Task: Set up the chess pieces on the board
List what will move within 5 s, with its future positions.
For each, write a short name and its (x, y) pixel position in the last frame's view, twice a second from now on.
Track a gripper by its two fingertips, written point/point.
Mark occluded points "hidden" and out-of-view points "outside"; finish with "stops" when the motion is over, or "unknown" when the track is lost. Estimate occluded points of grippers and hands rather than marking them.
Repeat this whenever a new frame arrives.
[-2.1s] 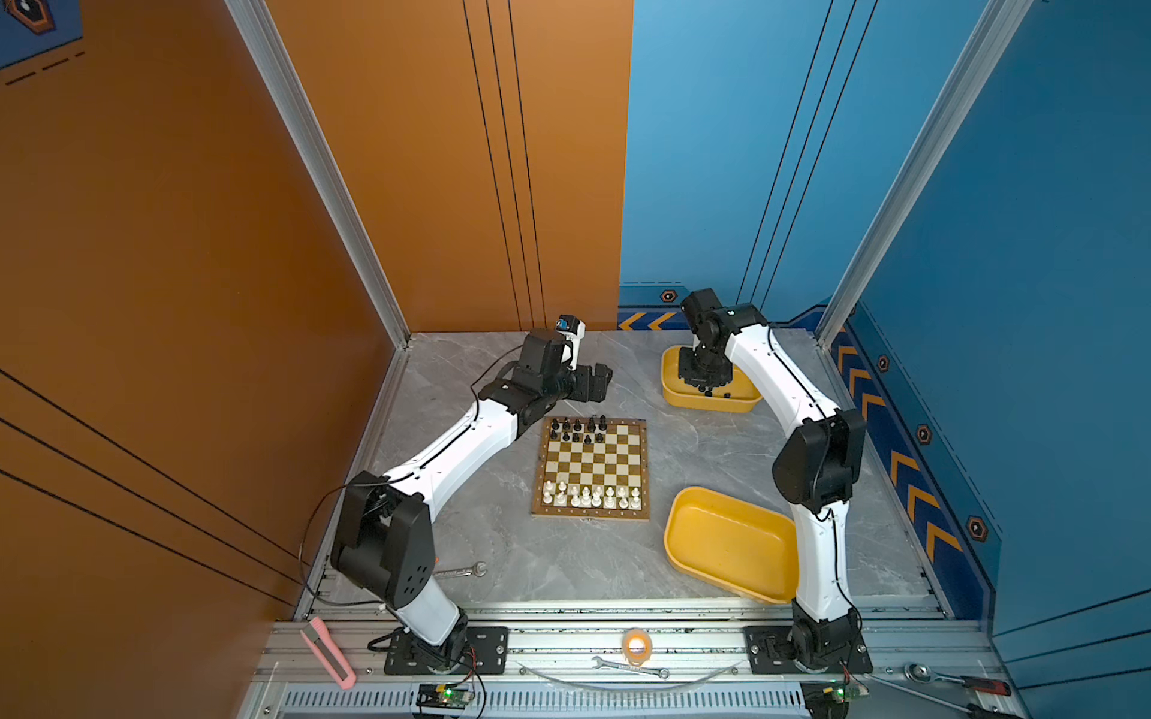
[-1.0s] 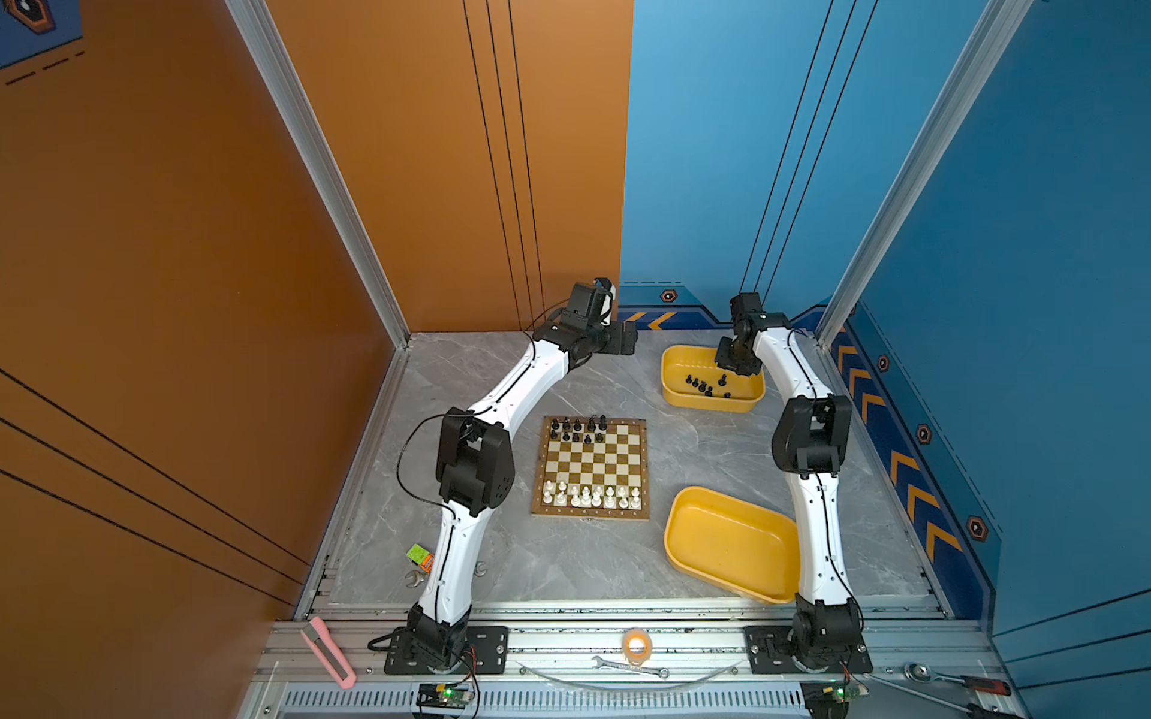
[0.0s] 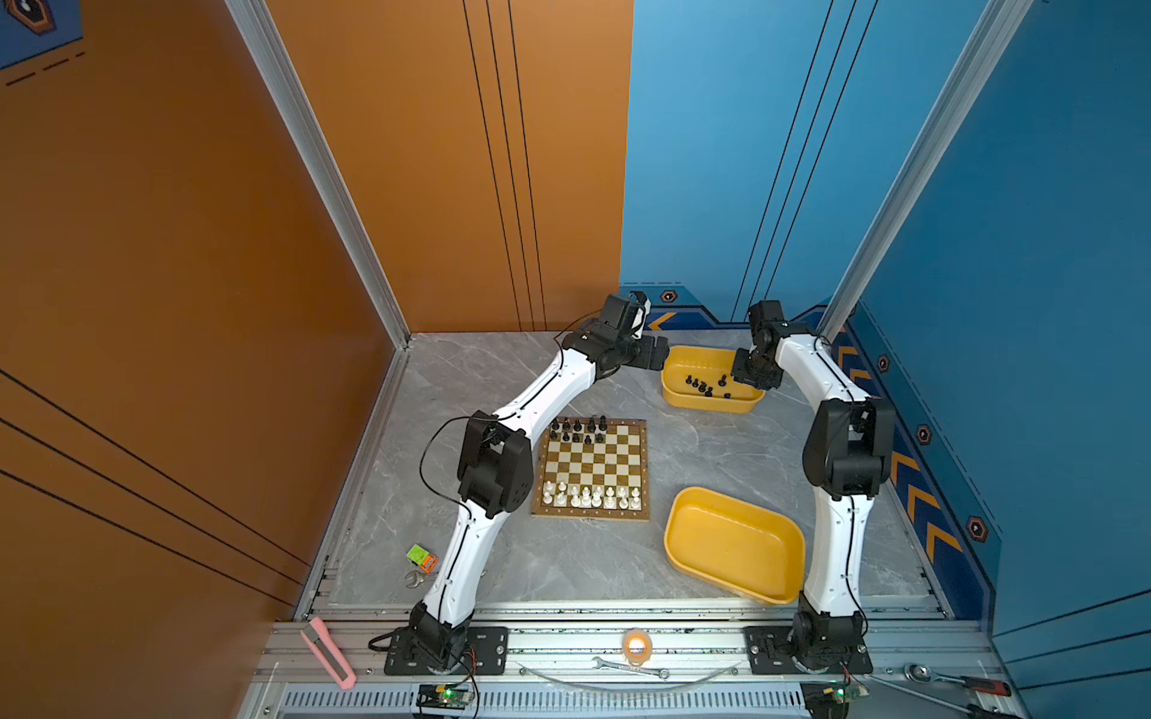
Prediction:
yellow plastic tray: (712, 379) (712, 379) (712, 379) (713, 381) (714, 386) (712, 395) (708, 406) (704, 417) stops
black chess piece: (723, 381) (723, 381) (723, 381) hidden hidden hidden hidden hidden hidden hidden (712, 417)
black chess piece: (701, 386) (701, 386) (701, 386) (701, 386) hidden hidden hidden hidden hidden hidden (692, 428)
black chess piece: (709, 392) (709, 392) (709, 392) (708, 393) (707, 397) (705, 406) (703, 419) (700, 431) stops
black chess pawn: (689, 379) (689, 379) (689, 379) (689, 381) (690, 385) (688, 394) (683, 406) (679, 418) stops
black chess pawn: (694, 383) (694, 383) (694, 383) (695, 384) (696, 388) (693, 397) (689, 410) (684, 422) stops
left gripper: (667, 343)/(662, 368) (671, 345)/(665, 372) (671, 347)/(665, 374) (670, 348)/(665, 374) (668, 350)/(663, 375) (665, 354)/(660, 379) (662, 360)/(657, 385) (659, 366)/(653, 391) (654, 361)/(648, 387) (648, 354)/(643, 381) (644, 349)/(638, 376)
right gripper: (739, 383)/(752, 388) (737, 376)/(750, 381) (727, 386)/(739, 390) (719, 391)/(730, 395) (710, 399)/(720, 403) (704, 409)/(713, 412) (700, 420)/(710, 423) (695, 431)/(706, 433) (699, 427)/(710, 428) (704, 420)/(716, 420) (708, 413)/(721, 414)

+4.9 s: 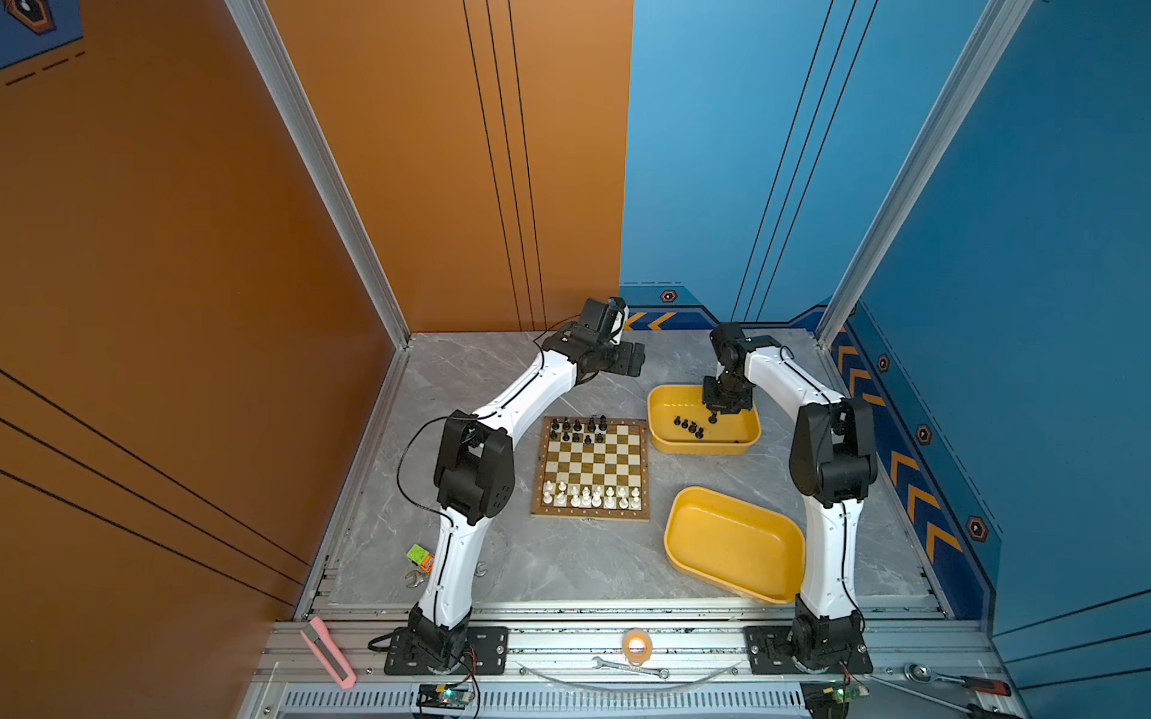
black chess piece: (712, 417) (712, 417) (712, 417) (711, 416) (710, 415) (697, 395) (664, 400) (636, 408) (615, 422) stops
left gripper: (644, 349)/(638, 376) (644, 349)/(638, 376) (644, 349)/(638, 376) (640, 353)/(634, 379) (635, 357)/(630, 383) (604, 356)/(600, 383) (574, 374)/(570, 403) (553, 389)/(550, 419) (548, 400)/(546, 429) stops
right gripper: (709, 413)/(721, 413) (707, 413)/(719, 415) (709, 415)/(716, 415) (708, 413)/(715, 414) (707, 412)/(714, 413) (693, 393)/(700, 393) (660, 398)/(667, 399) (632, 406)/(639, 408) (612, 420)/(619, 420) stops

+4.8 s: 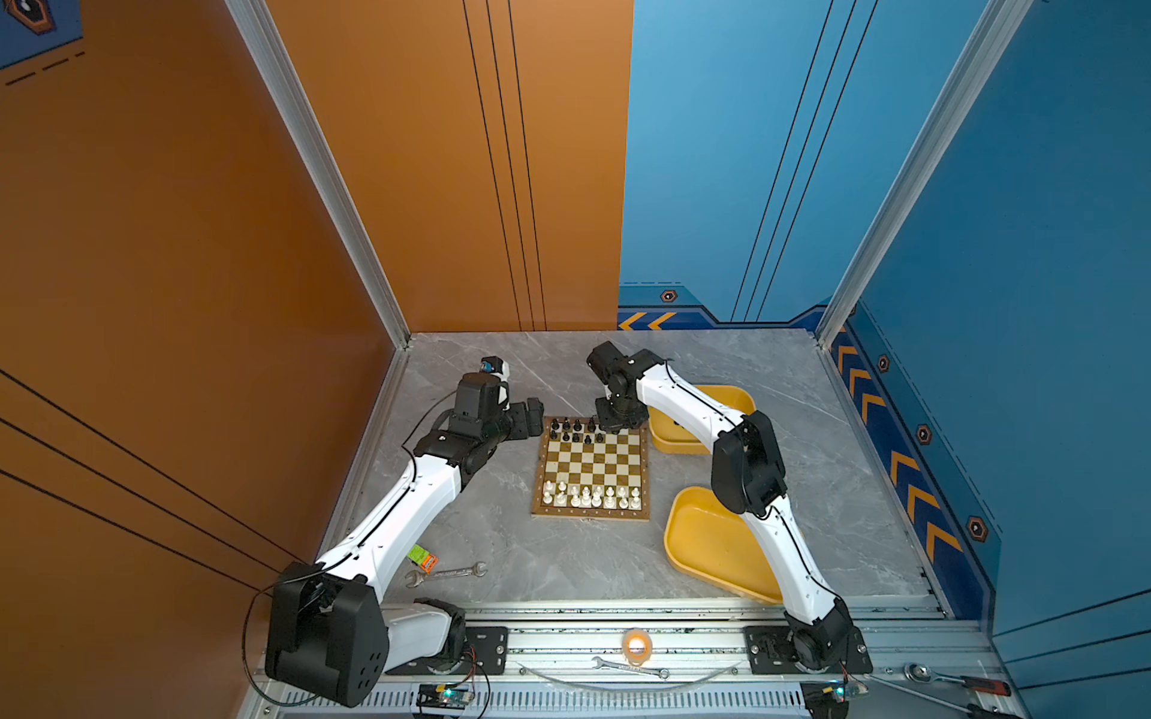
left gripper: (541, 403)/(540, 433) (536, 404)/(536, 435) (536, 404)/(534, 435) (536, 404)/(534, 435) (549, 402)/(546, 432) (562, 400)/(557, 430) (585, 397)/(579, 426) (623, 390)/(616, 419) (637, 381)/(629, 410) stops
right gripper: (608, 424)/(615, 424) (608, 424)/(615, 424) (606, 424)/(617, 424) (608, 421)/(619, 421) (631, 404)/(642, 405) (655, 388)/(666, 390) (676, 390)/(686, 391) (687, 421)/(698, 421) stops

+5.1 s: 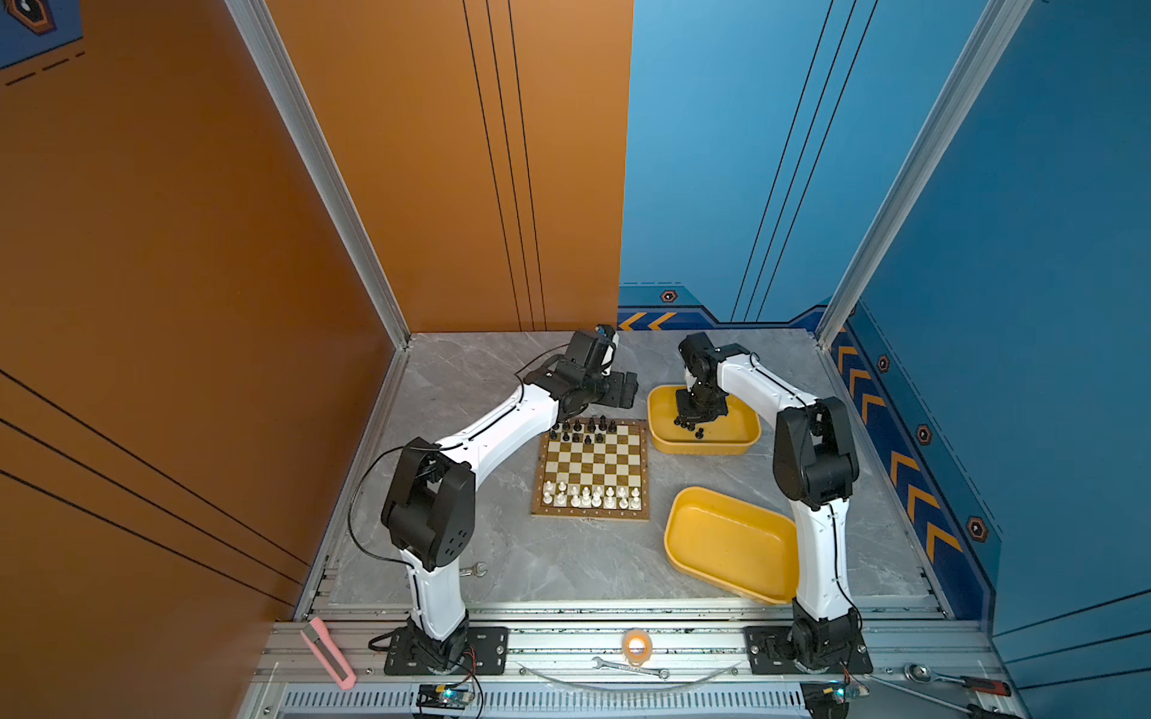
black chess piece: (692, 426) (692, 418) (685, 400) (651, 398) (627, 410) (621, 422) stops
left gripper: (637, 379)/(631, 408) (635, 378)/(630, 407) (617, 381)/(612, 409) (583, 399)/(579, 428) (562, 413)/(559, 442) (552, 419)/(549, 448) stops
right gripper: (689, 422)/(696, 422) (689, 415)/(696, 415) (681, 398)/(688, 398) (647, 396)/(654, 396) (624, 408)/(631, 408) (617, 421)/(624, 421) stops

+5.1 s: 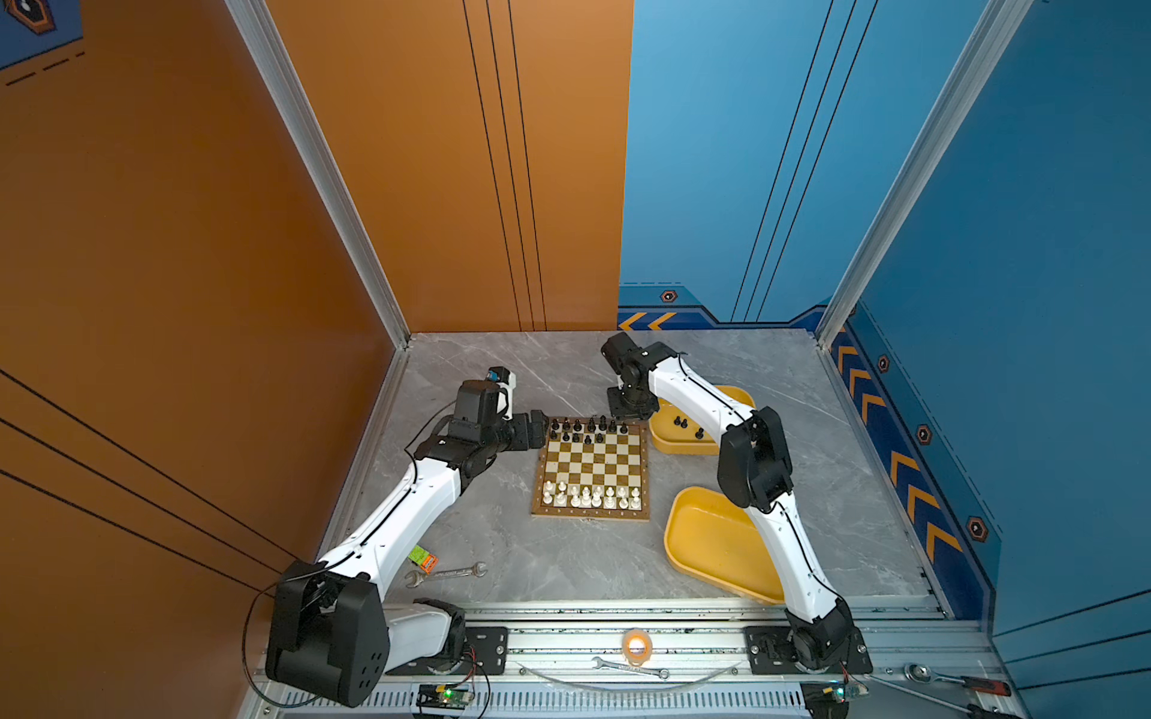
black chess piece: (700, 433) (700, 433) (700, 433) (700, 433) (700, 433) (700, 433) (699, 432) (695, 423) (682, 401) (650, 407) (635, 415)
left gripper: (547, 415)/(545, 446) (554, 413)/(549, 444) (593, 392)/(588, 421) (631, 379)/(626, 408) (633, 376)/(628, 404) (633, 374)/(628, 401) (628, 371)/(622, 400) (626, 368)/(621, 397) (616, 370)/(611, 398) (592, 380)/(588, 409) (581, 384)/(578, 413)
right gripper: (619, 417)/(629, 417) (638, 386)/(649, 386) (676, 399)/(687, 399) (691, 408)/(701, 408) (693, 420)/(703, 420) (695, 430)/(705, 430) (695, 430)/(702, 430) (691, 419)/(698, 419) (678, 397)/(686, 397) (646, 405)/(653, 405) (632, 413)/(639, 413)

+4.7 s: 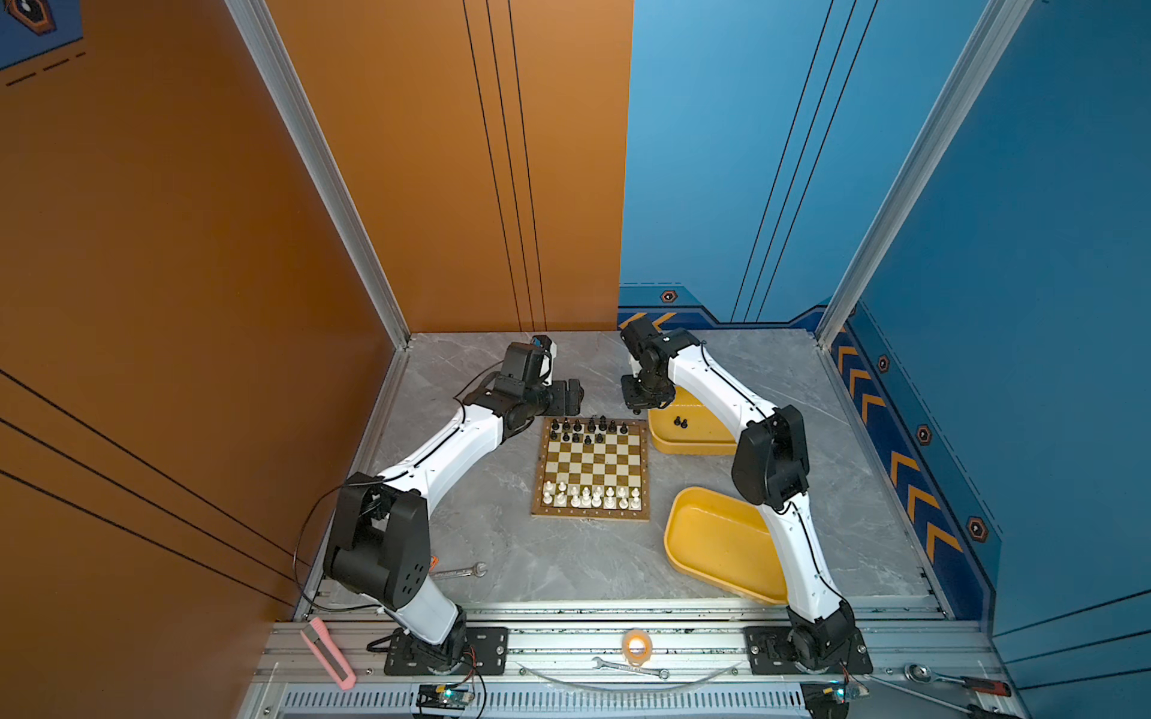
right gripper: (633, 408)/(640, 408) (631, 417)/(638, 417) (629, 424)/(637, 424) (629, 424)/(637, 424) (628, 422)/(639, 422) (638, 408)/(648, 408) (666, 393)/(677, 393) (676, 412)/(687, 412) stops

